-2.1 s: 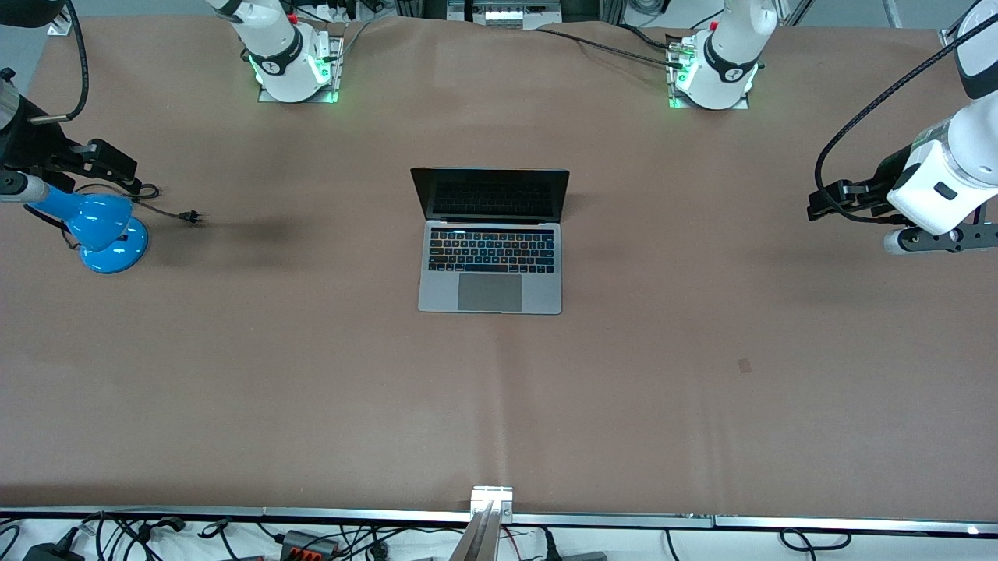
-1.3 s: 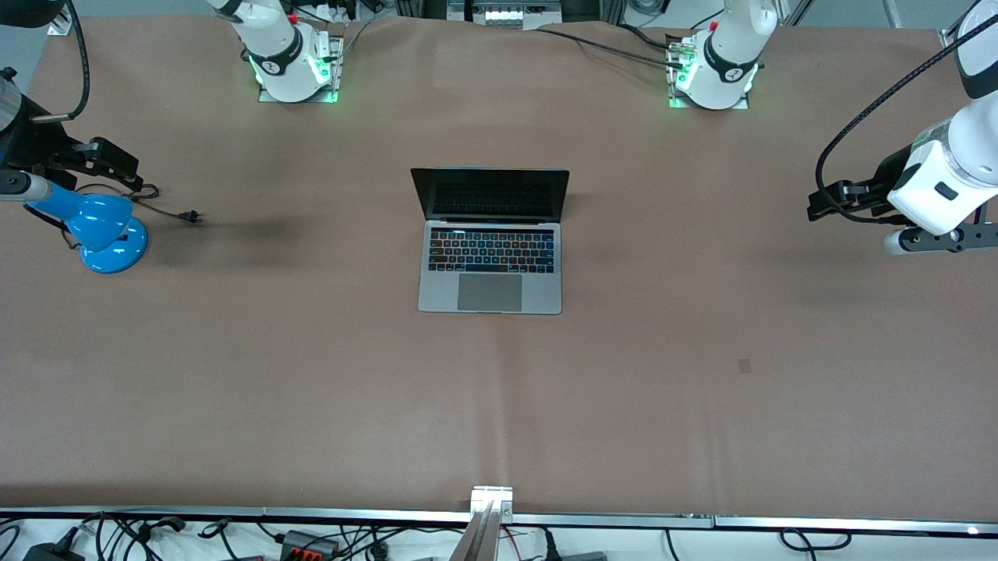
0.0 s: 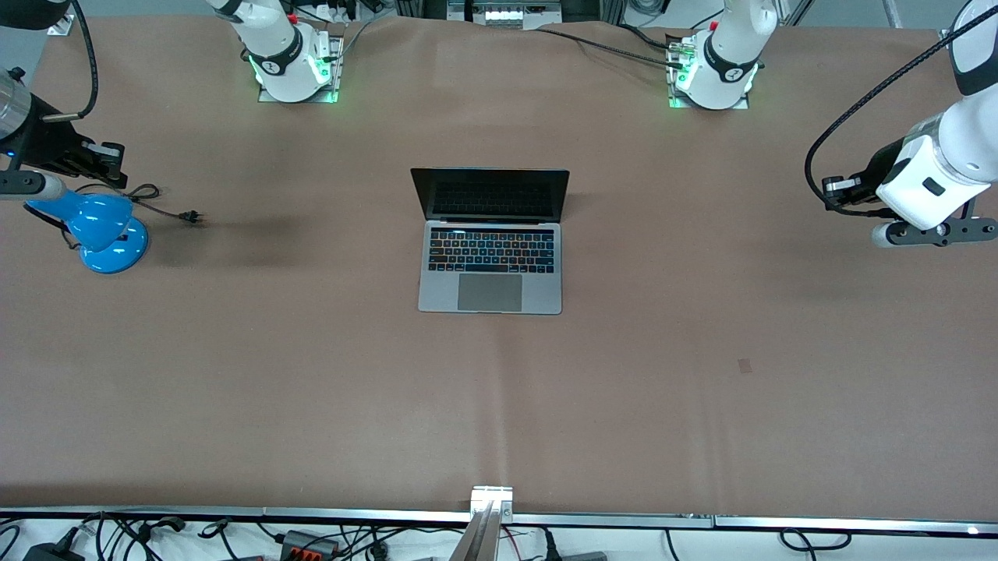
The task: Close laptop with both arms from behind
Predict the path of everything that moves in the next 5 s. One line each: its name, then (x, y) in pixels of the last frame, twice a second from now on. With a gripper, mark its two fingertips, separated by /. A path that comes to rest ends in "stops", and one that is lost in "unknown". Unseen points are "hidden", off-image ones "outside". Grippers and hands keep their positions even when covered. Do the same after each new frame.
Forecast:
silver laptop: (490, 242) (490, 242) (490, 242) (490, 242) (490, 242) (490, 242) (490, 243) (490, 248) (490, 258) (490, 266) (490, 266)
robot's left gripper: (828, 205)/(829, 205) (809, 185)/(809, 185) (702, 173)/(702, 173) (618, 169)/(618, 169) (608, 159)/(609, 159) (584, 150)/(584, 150) (567, 151)/(567, 151) (548, 172)/(549, 172) (549, 205)/(549, 205) (546, 234)/(546, 234) (544, 254)/(545, 254)
robot's right gripper: (123, 183)/(123, 183) (181, 179)/(182, 179) (253, 174)/(254, 174) (315, 154)/(315, 153) (390, 146)/(390, 146) (418, 156)/(418, 156) (418, 168)/(418, 168) (421, 178)/(421, 178) (419, 203)/(420, 203) (414, 232)/(415, 232) (416, 268)/(416, 268)

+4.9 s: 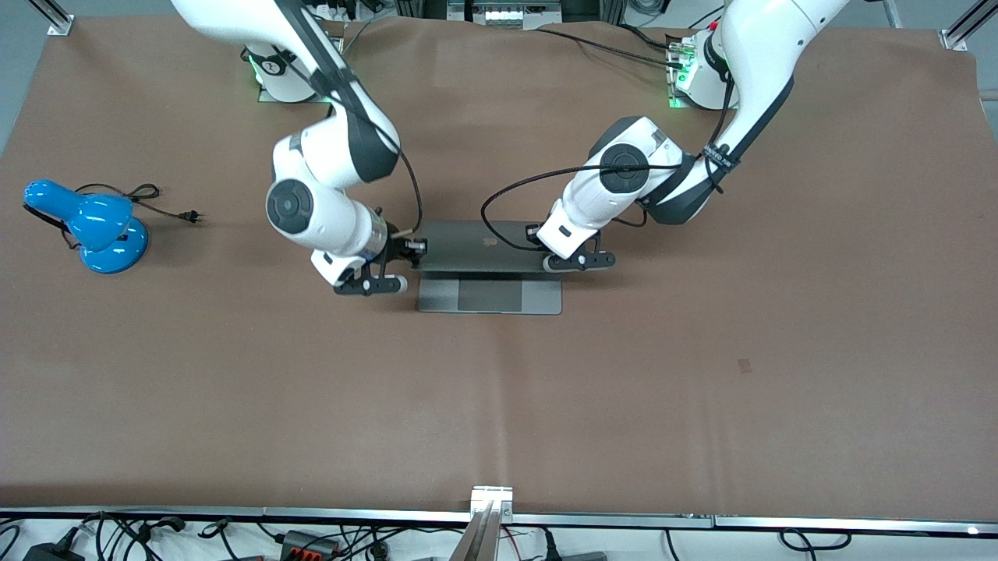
robot's left gripper: (543, 245)/(544, 245) (536, 269)/(536, 269) (528, 277)/(528, 277) (527, 283)/(527, 283) (554, 279)/(555, 279) (587, 265)/(588, 265) (603, 266)/(603, 266) (605, 268)/(606, 268) (680, 267)/(680, 267) (774, 239)/(792, 238) (780, 228)/(835, 223)
robot's right gripper: (414, 258)/(415, 258) (419, 283)/(419, 283) (423, 289)/(423, 289) (424, 289)/(424, 289) (420, 294)/(420, 294) (334, 290)/(335, 290) (228, 280)/(264, 280) (115, 261)/(173, 267) (64, 269)/(120, 276) (52, 263)/(112, 267) (63, 222)/(124, 225)

